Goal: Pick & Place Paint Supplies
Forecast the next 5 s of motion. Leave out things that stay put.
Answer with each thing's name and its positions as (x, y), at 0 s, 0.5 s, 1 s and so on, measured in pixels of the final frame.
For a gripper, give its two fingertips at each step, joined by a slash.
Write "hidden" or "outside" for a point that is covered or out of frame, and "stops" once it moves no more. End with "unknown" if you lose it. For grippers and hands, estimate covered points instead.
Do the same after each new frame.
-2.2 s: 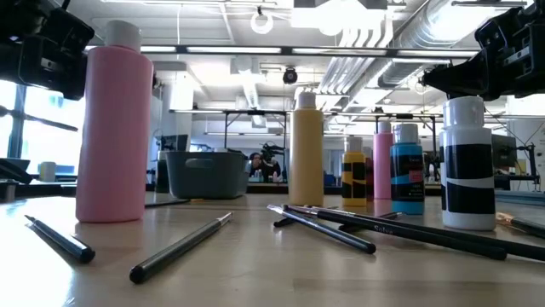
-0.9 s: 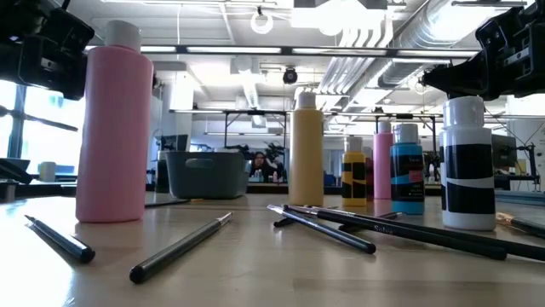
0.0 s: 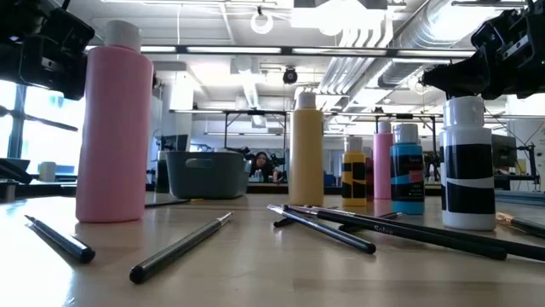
robot's left gripper: (138, 95)/(138, 95) (139, 90)/(139, 90) (140, 89)/(140, 89) (140, 88)/(140, 88) (138, 83)/(138, 83) (129, 31)/(129, 31) (130, 52)/(130, 52) stops
robot's right gripper: (424, 80)/(424, 80) (424, 80)/(424, 80) (424, 80)/(424, 80) (424, 80)/(424, 80) (424, 80)/(424, 81) (424, 81)/(424, 81) (424, 81)/(424, 81) (421, 83)/(421, 83) (420, 78)/(420, 78) (420, 78)/(420, 78) (420, 66)/(420, 67)

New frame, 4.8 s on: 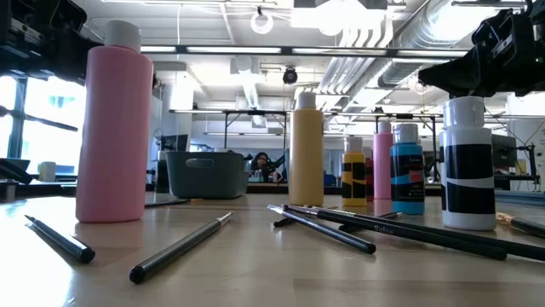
robot's left gripper: (129, 57)/(129, 57) (132, 47)/(132, 47) (136, 39)/(136, 39) (147, 43)/(147, 42) (153, 45)/(153, 45) (153, 49)/(153, 49) (153, 49)/(153, 49) (153, 49)/(153, 49) (153, 44)/(153, 44) (133, 24)/(133, 24) (103, 54)/(103, 54)
robot's right gripper: (420, 77)/(420, 77) (421, 60)/(421, 60) (418, 41)/(418, 42) (400, 41)/(400, 41) (394, 51)/(394, 51) (394, 51)/(394, 51) (394, 51)/(394, 51) (394, 51)/(394, 52) (394, 50)/(394, 50) (395, 54)/(395, 54) (393, 57)/(393, 57)

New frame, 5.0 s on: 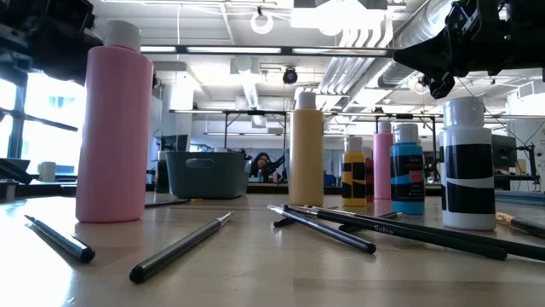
robot's left gripper: (103, 54)/(103, 54) (108, 59)/(96, 55) (117, 55)/(82, 41) (114, 64)/(78, 49) (133, 67)/(73, 41) (136, 50)/(62, 20) (147, 49)/(79, 11) (157, 54)/(96, 9) (145, 46)/(68, 9) (156, 55)/(91, 19) (164, 60)/(97, 24)

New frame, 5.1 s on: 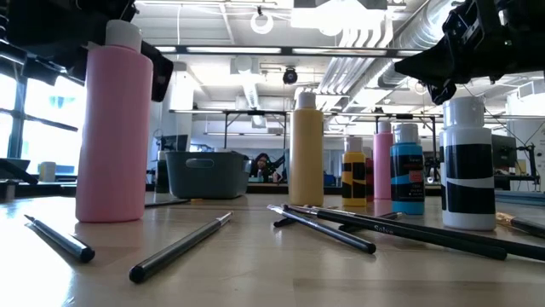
large pink paint bottle: (115, 125) (115, 125) (115, 125) (115, 125) (114, 124) (111, 123) (121, 120) (152, 115) (180, 101) (218, 61) (216, 82)
robot's left gripper: (164, 64)/(97, 28) (166, 59)/(94, 22) (167, 57)/(102, 24) (157, 52)/(110, 29) (151, 52)/(116, 34) (148, 52)/(119, 34) (162, 55)/(136, 38) (189, 54)/(173, 38) (210, 47)/(202, 33) (237, 17)/(238, 9) (234, 47)/(239, 44)

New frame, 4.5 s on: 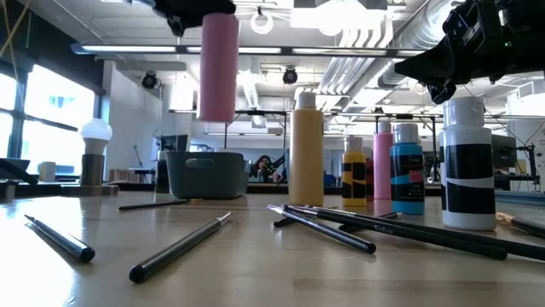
large pink paint bottle: (218, 61) (216, 82) (212, 103) (203, 125) (207, 141) (209, 153) (209, 158) stops
robot's left gripper: (237, 17)/(238, 9) (234, 47)/(239, 44) (219, 77)/(225, 75) (209, 94)/(215, 91) (213, 110)/(220, 109) (215, 123)/(222, 122) (215, 129)/(222, 128) (214, 131)/(221, 130) (212, 130)/(223, 129) stops

